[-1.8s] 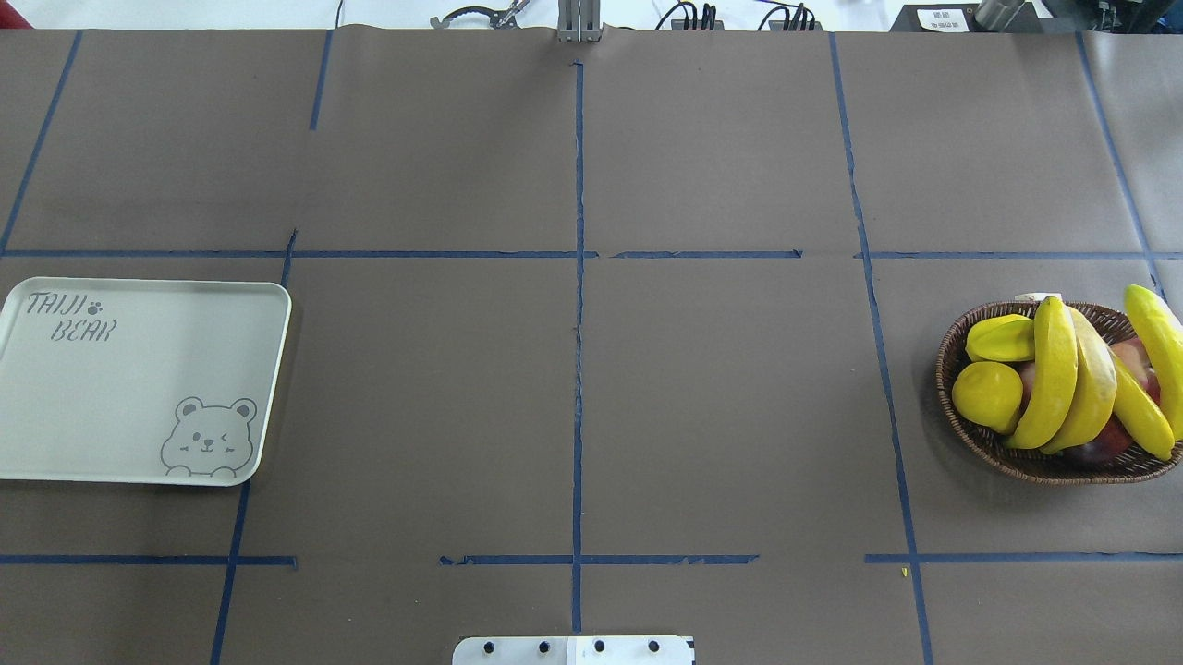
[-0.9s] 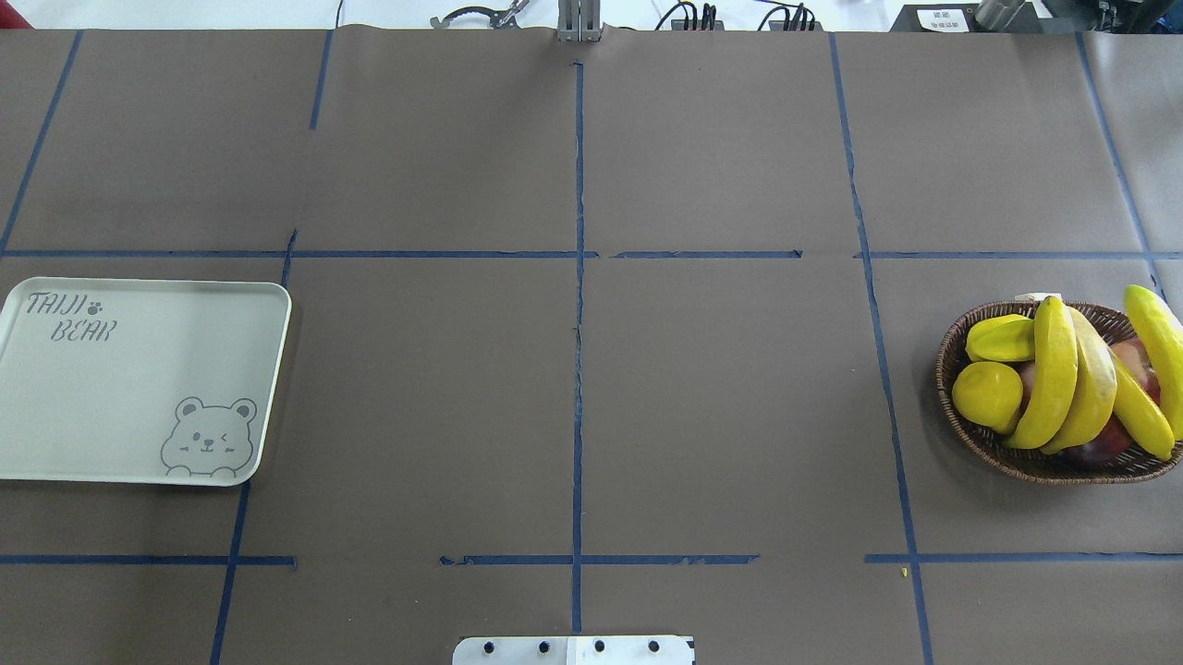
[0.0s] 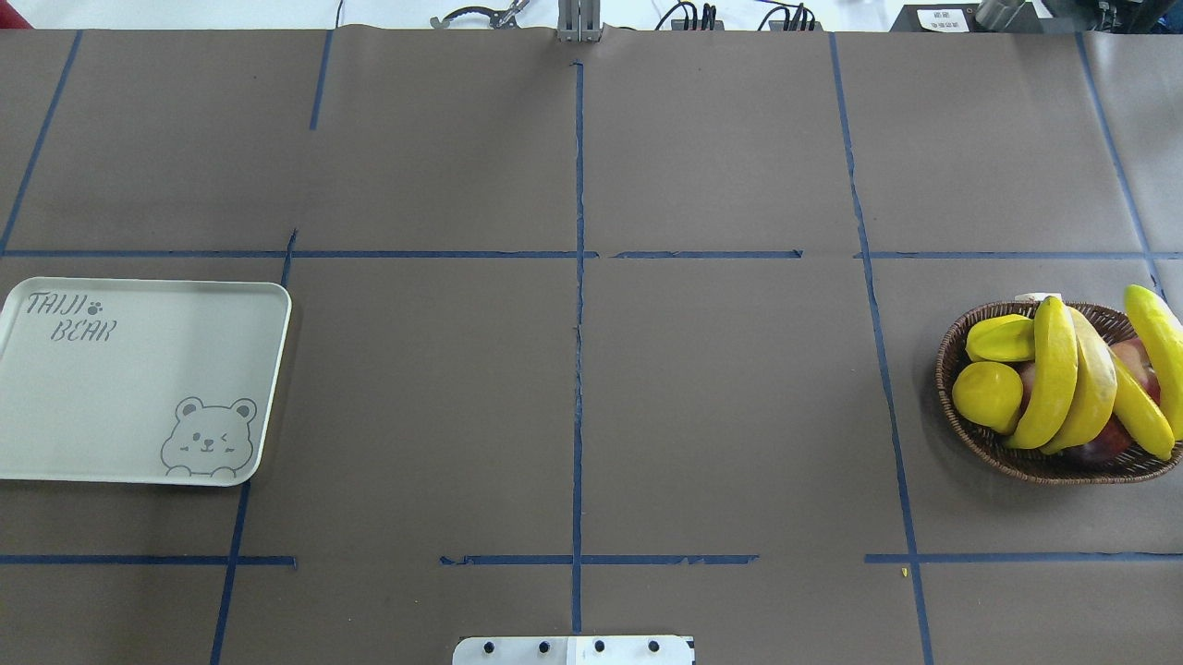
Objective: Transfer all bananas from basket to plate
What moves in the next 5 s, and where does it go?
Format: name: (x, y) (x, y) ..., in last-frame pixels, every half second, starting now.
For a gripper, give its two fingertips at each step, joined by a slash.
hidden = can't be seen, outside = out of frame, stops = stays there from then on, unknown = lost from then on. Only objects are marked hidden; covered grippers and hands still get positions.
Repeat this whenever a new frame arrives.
bright yellow banana: (1165, 351) (1165, 351) (1165, 351) (1165, 351) (1165, 351) (1165, 351) (1165, 351) (1165, 351) (1165, 349) (1171, 318) (1178, 287)
robot's right gripper: outside outside outside outside outside (1174, 371)/outside (1155, 389)/outside (1155, 394)/outside (1153, 402)/outside (1162, 405)/outside outside

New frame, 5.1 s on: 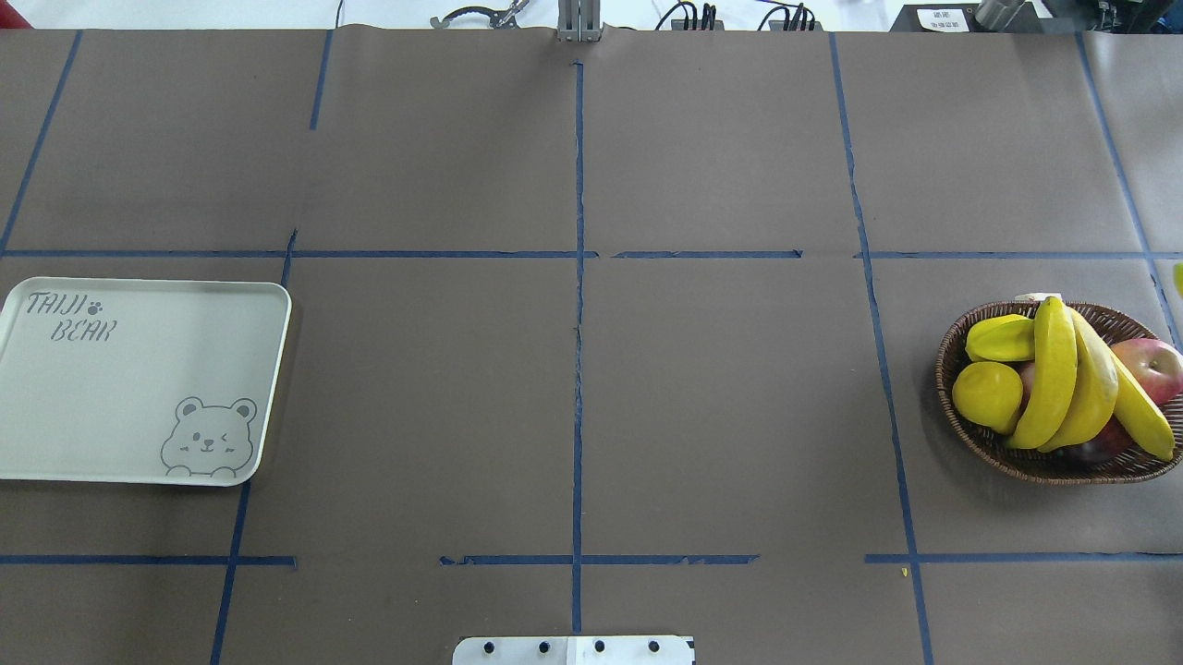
bright yellow banana: (1179, 281) (1141, 228) (1103, 175) (955, 147) (761, 198) (633, 251) (594, 278) (581, 283) (574, 286) stops
robot's left gripper: outside outside outside outside outside (37, 192)/(93, 178) (276, 191)/(330, 161) (438, 224)/(485, 179) (521, 254)/(567, 204) (542, 278)/(587, 231) (562, 272)/(586, 248)
robot's right gripper: outside outside outside (937, 206)/(970, 202) (717, 253)/(751, 256) (604, 319)/(638, 324) (573, 340)/(608, 346) (560, 345)/(596, 350) (555, 348)/(590, 353) stops

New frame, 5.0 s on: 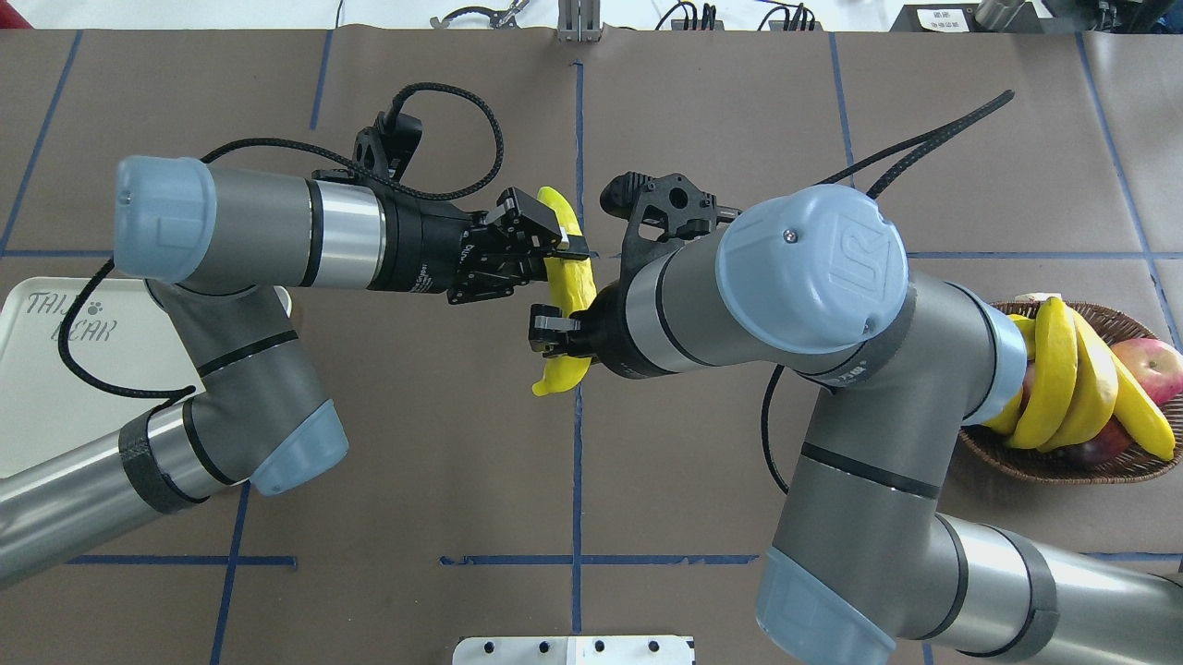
bright yellow banana: (569, 288) (564, 291) (559, 294) (511, 284) (347, 298) (149, 317) (62, 352) (32, 370) (31, 375) stops
robot's left gripper: (560, 273)/(587, 247) (559, 270)/(578, 251) (555, 273)/(573, 254) (512, 259)/(531, 241) (346, 272)/(367, 259) (139, 293)/(164, 284) (59, 324)/(86, 317) (30, 344)/(58, 337) (12, 353)/(41, 346) outside/(44, 303) outside/(59, 266)
robot's right gripper: (547, 347)/(583, 352) (544, 353)/(583, 358) (520, 351)/(609, 363) (546, 350)/(636, 363) (599, 314)/(686, 331) (617, 308)/(703, 326) (626, 309)/(712, 328) (628, 310)/(713, 328) (636, 309)/(721, 328) (742, 304)/(825, 320) (929, 307)/(1013, 309)

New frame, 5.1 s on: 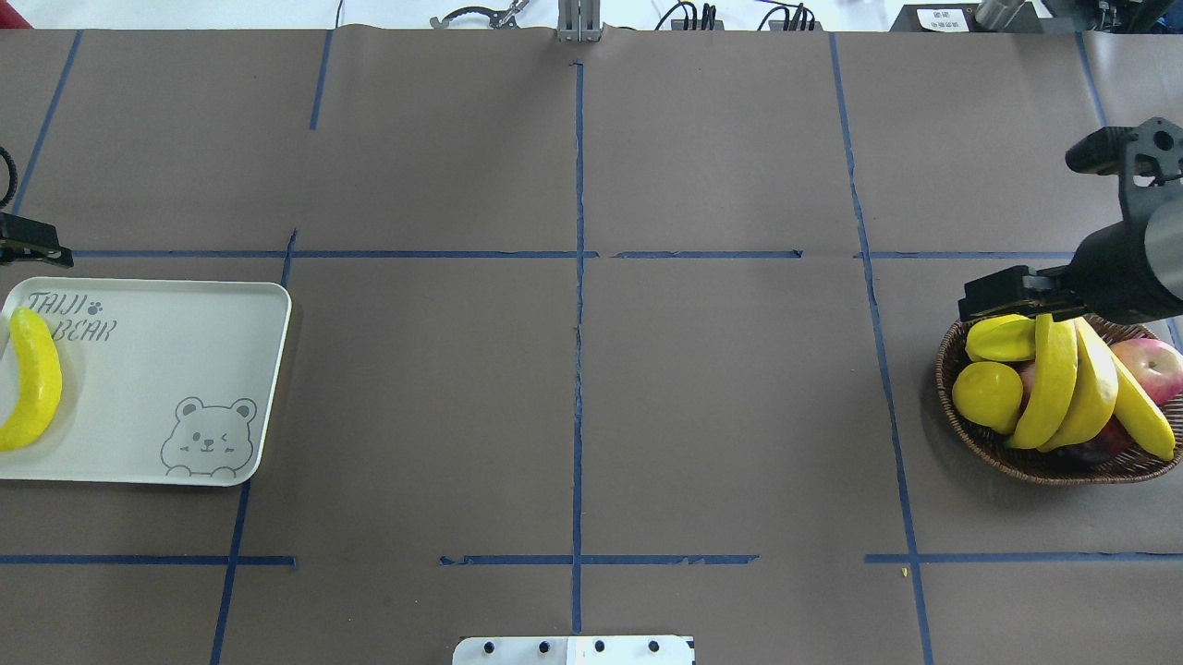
robot's left gripper: outside/(64, 261) (2, 276)/(78, 252) (11, 271)/(85, 247) (18, 265)/(92, 242) stops
robot's right gripper: (959, 313)/(1043, 312) (1002, 331)/(1093, 335) (959, 385)/(1048, 396) (972, 389)/(1061, 393) (1000, 394)/(1085, 397) (1021, 390)/(1081, 394) stops

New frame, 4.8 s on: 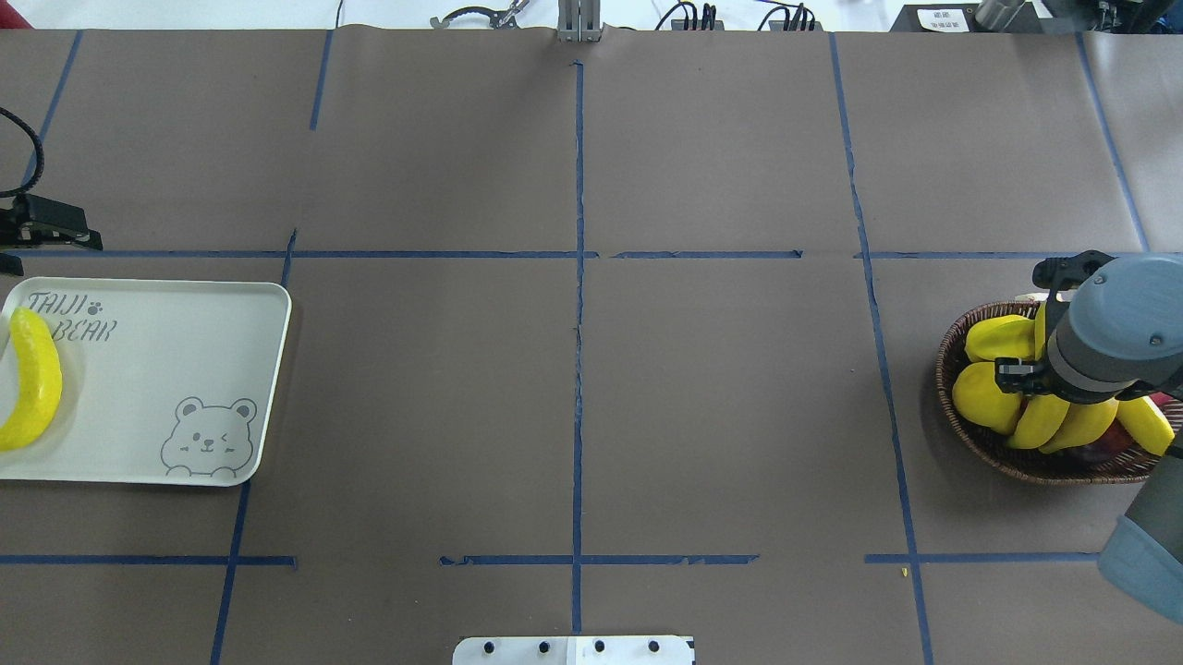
golden yellow banana: (1050, 375) (1054, 375) (1068, 365) (992, 324) (863, 287) (723, 300) (631, 320) (578, 335) (558, 347) stops
robot's left gripper: (21, 266)/(95, 243) (22, 266)/(95, 243) (22, 266)/(95, 243) (34, 257)/(107, 235) (153, 241)/(221, 225) (305, 233)/(365, 200) (436, 269)/(487, 217) (505, 295)/(558, 241) (518, 318)/(573, 267) (530, 338)/(582, 292) (555, 328)/(576, 311)
robot's right gripper: (1024, 393)/(1078, 396) (1029, 394)/(1066, 396) (1054, 383)/(1095, 384) (985, 338)/(1028, 340) (840, 305)/(880, 307) (705, 318)/(741, 319) (609, 344)/(644, 344) (559, 361)/(596, 359) (542, 370)/(579, 368) stops

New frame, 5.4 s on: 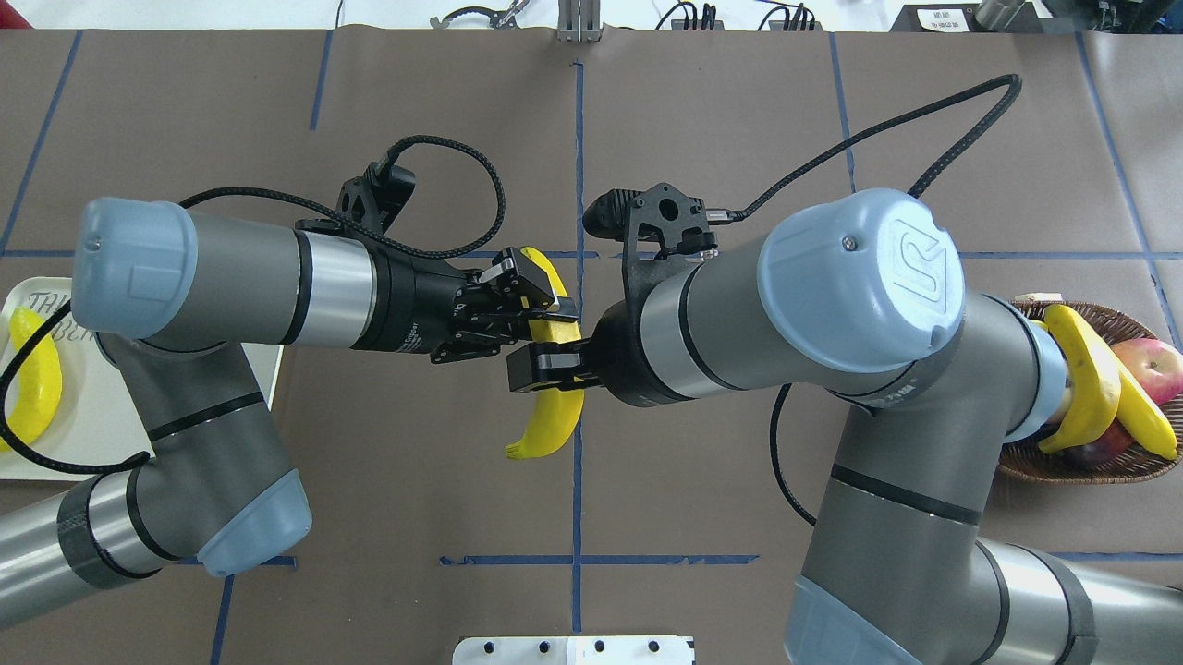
golden yellow banana: (553, 357) (513, 346) (460, 331) (325, 342) (225, 349) (137, 357) (105, 365) stops
robot's left gripper: (553, 328)/(573, 312) (538, 316)/(557, 300) (462, 304)/(482, 291) (327, 317)/(350, 308) (200, 323)/(226, 317) (135, 331)/(161, 325) (99, 336)/(125, 329) (79, 342)/(124, 329) (73, 325)/(151, 303) (110, 303)/(187, 282) (143, 291)/(220, 270)
robot's right gripper: (523, 380)/(592, 375) (520, 382)/(611, 375) (568, 377)/(658, 372) (644, 368)/(729, 367) (667, 366)/(750, 365) (669, 366)/(752, 365) (667, 365)/(750, 365) (668, 363)/(751, 363) (700, 357)/(783, 358) (818, 365)/(902, 370) (929, 342)/(1015, 362)

